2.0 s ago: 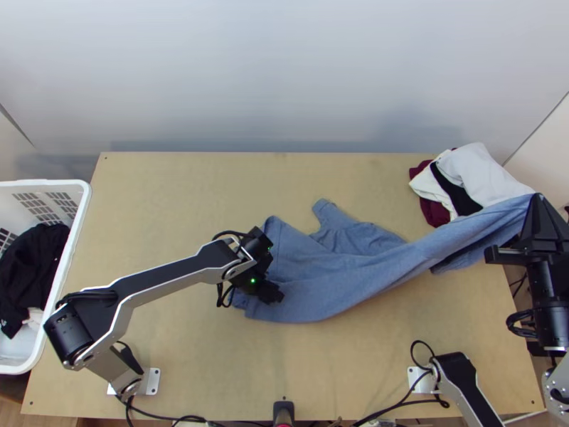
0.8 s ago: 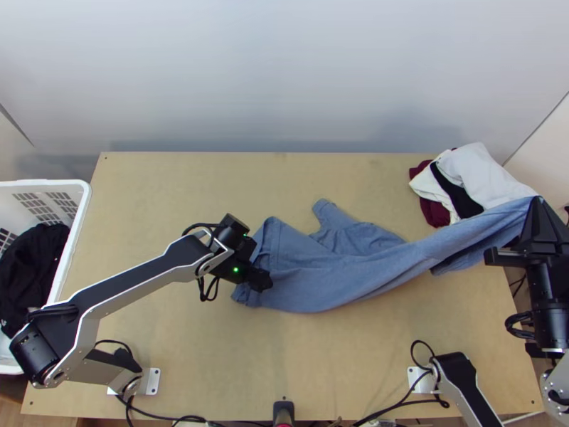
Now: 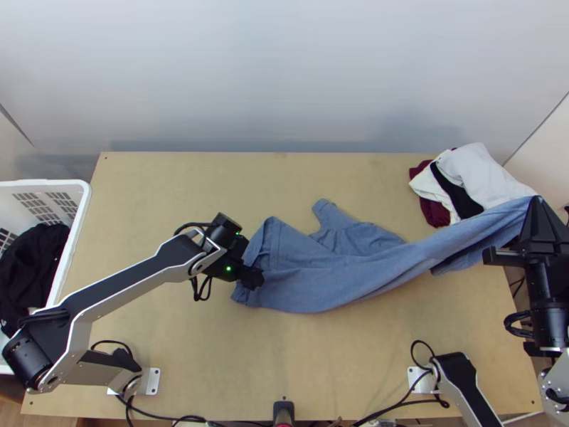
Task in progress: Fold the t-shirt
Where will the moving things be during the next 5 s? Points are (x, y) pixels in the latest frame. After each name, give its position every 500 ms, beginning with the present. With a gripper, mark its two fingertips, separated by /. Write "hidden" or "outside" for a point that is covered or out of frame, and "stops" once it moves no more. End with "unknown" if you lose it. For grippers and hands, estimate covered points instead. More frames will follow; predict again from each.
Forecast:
blue t-shirt: (365, 259) (365, 259) (364, 257) (372, 243) (366, 197) (329, 200) (320, 239) (328, 292) (308, 275) (307, 237) (302, 230)
robot's left gripper: (249, 278)/(266, 285) (259, 279)/(275, 287) (268, 278)/(270, 279) (251, 224)/(251, 224) (168, 145)/(168, 145) (24, 97)/(24, 97) outside (130, 236)/(130, 236) (150, 188)/(150, 188) (180, 153)/(180, 153) (183, 140)/(189, 141)
robot's right gripper: (536, 191)/(536, 191) (534, 189)/(535, 190) (527, 190)/(528, 190) (537, 186)/(538, 186) outside outside outside (561, 181)/(562, 181) (461, 157)/(461, 157) (446, 116)/(447, 116) (426, 99)/(428, 99)

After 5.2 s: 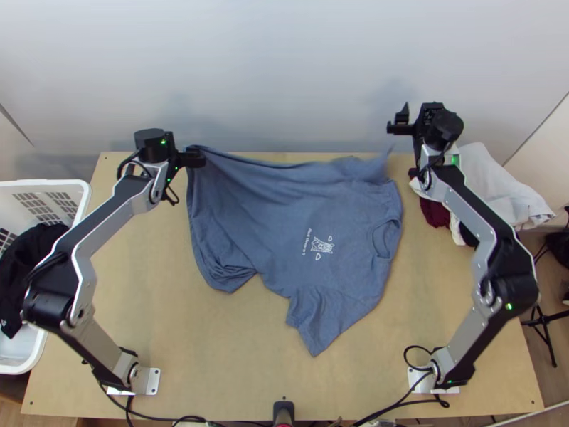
robot's left gripper: (171, 144)/(198, 145) (127, 181)/(157, 175) (153, 232)/(183, 232) (183, 280)/(212, 287) (198, 291)/(227, 295) (218, 287)/(245, 287) (238, 299)/(240, 300) (213, 277)/(215, 277) (208, 272)/(210, 273) (208, 269)/(211, 270) (207, 267)/(209, 267)
robot's right gripper: (406, 101)/(436, 101) (415, 143)/(458, 139) (403, 213)/(445, 203) (369, 293)/(398, 272) (361, 310)/(387, 286) (363, 310)/(390, 287) (365, 305)/(393, 283) (360, 313)/(385, 293) (333, 346)/(350, 317) (331, 348)/(343, 317) (335, 330)/(336, 325)

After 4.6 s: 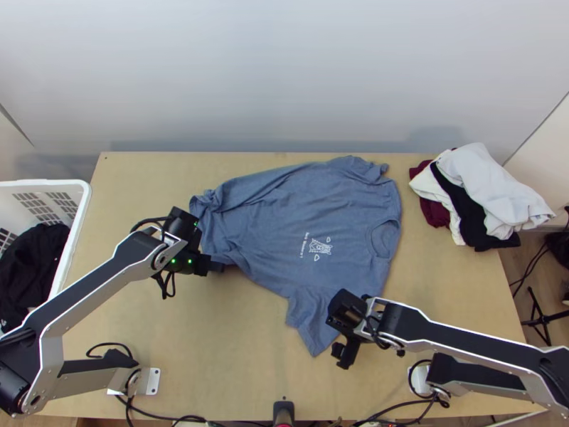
blue t-shirt: (303, 238) (301, 226) (300, 213) (298, 201) (300, 192) (301, 183) (302, 191) (307, 246) (303, 266) (295, 259) (287, 251)
robot's left gripper: (208, 268)/(211, 269) (205, 266)/(208, 267) (178, 255)/(181, 255) (161, 203)/(163, 203) (83, 95)/(83, 95) (60, 148)/(60, 148) outside outside (139, 192)/(139, 192) (166, 165)/(166, 165) (175, 160)/(186, 163)
robot's right gripper: (332, 345)/(343, 317) (337, 328)/(337, 327) (360, 266)/(360, 266) (417, 171)/(417, 171) (494, 71)/(495, 71) (545, 49)/(545, 49) outside outside (429, 174)/(429, 174) (394, 159)/(394, 159) (386, 157)/(386, 157)

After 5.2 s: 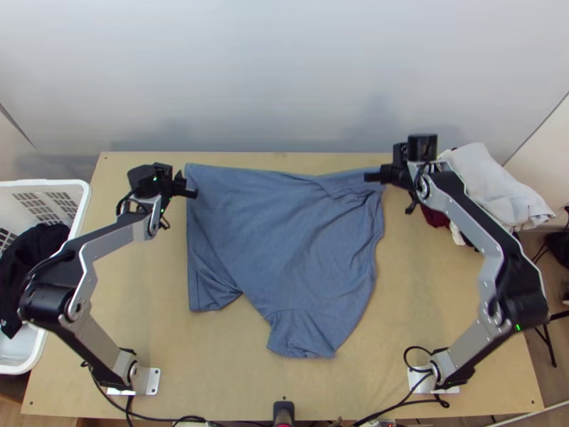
blue t-shirt: (284, 248) (282, 252) (281, 254) (281, 254) (280, 254) (281, 258) (285, 266) stops
robot's left gripper: (173, 167)/(185, 170) (166, 182)/(179, 186) (167, 167)/(191, 166) (184, 169)/(204, 165) (202, 158)/(202, 158) (182, 175)/(182, 175) (180, 207)/(180, 207) (174, 241)/(193, 241) (162, 262)/(184, 262) (181, 290)/(201, 292) (191, 310)/(212, 315)
robot's right gripper: (383, 167)/(383, 167) (376, 199)/(376, 199) (374, 207)/(374, 207) (375, 207)/(375, 207) (376, 206)/(376, 206) (378, 222)/(378, 222) (390, 233)/(391, 233) (368, 252)/(389, 247) (363, 284)/(390, 268) (362, 312)/(384, 289) (355, 324)/(374, 299)

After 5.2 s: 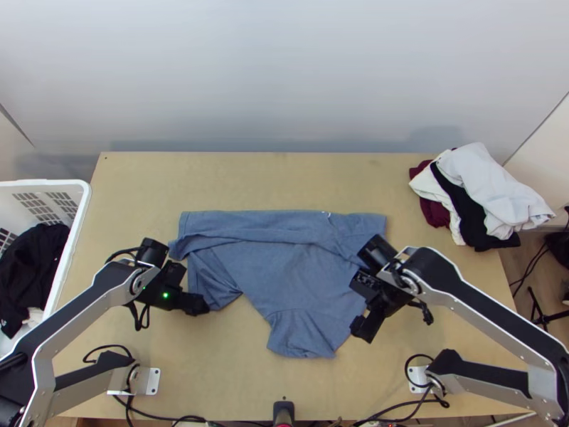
blue t-shirt: (285, 270) (286, 270) (286, 270) (286, 269) (285, 260) (284, 250) (284, 240) stops
robot's left gripper: (191, 308)/(211, 313) (204, 294)/(204, 294) (202, 289)/(202, 289) (201, 285)/(201, 285) (200, 276)/(200, 276) (185, 247)/(185, 247) (163, 226)/(163, 226) (150, 220)/(150, 220) (162, 230)/(170, 226) (149, 218)/(170, 206) (159, 237)/(175, 222)
robot's right gripper: (351, 335)/(368, 308) (337, 360)/(353, 331) (324, 371)/(335, 339) (331, 355)/(334, 344) (326, 330)/(326, 330) (343, 256)/(344, 255) (375, 217)/(375, 217) (393, 211)/(393, 211) (379, 222)/(381, 220) (379, 206)/(405, 192) (370, 209)/(400, 193)

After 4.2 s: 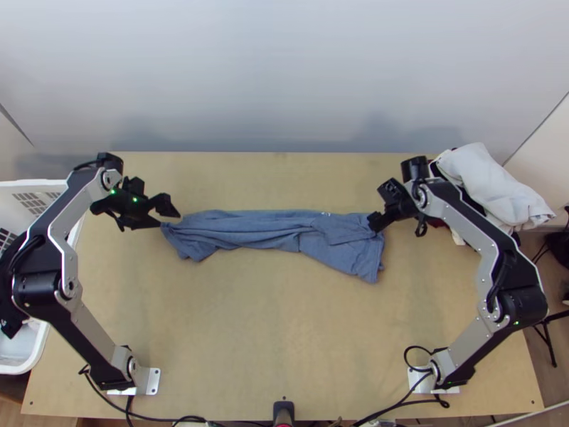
blue t-shirt: (285, 238) (286, 238) (286, 238) (289, 238) (294, 238) (302, 234) (317, 234) (333, 238) (339, 242) stops
robot's left gripper: (164, 227)/(182, 218) (138, 224)/(157, 210) (174, 241)/(189, 227) (182, 243)/(199, 232) (205, 237)/(214, 232) (219, 203)/(220, 202) (263, 200)/(265, 200) (333, 220)/(335, 221) (356, 204)/(381, 205) (314, 187)/(338, 188) (267, 188)/(293, 194)
robot's right gripper: (369, 223)/(387, 211) (377, 204)/(405, 188) (370, 213)/(401, 196) (367, 218)/(400, 201) (359, 225)/(391, 209) (360, 241)/(392, 226) (366, 247)/(398, 235) (389, 250)/(422, 244) (396, 260)/(429, 258) (382, 264)/(411, 267) (365, 258)/(389, 268)

